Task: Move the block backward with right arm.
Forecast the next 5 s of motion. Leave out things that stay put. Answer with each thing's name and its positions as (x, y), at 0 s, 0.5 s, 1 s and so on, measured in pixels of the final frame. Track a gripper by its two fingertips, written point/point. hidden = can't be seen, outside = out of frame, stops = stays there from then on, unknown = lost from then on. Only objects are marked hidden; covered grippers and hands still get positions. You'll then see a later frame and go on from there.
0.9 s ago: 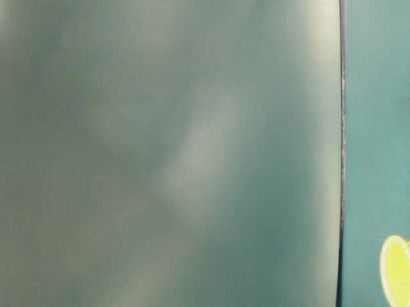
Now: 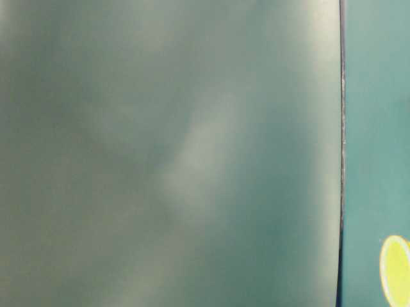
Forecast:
orange block: hidden hidden hidden hidden hidden (407, 54) (347, 63) (275, 74) (248, 80) (232, 84) (231, 85)
gripper: outside outside outside (409, 39)/(402, 56) outside (409, 50)/(406, 54) (349, 62)/(344, 64) (277, 76)/(271, 77) (248, 84)/(245, 79) (232, 89)/(231, 80) (231, 91)/(229, 81)

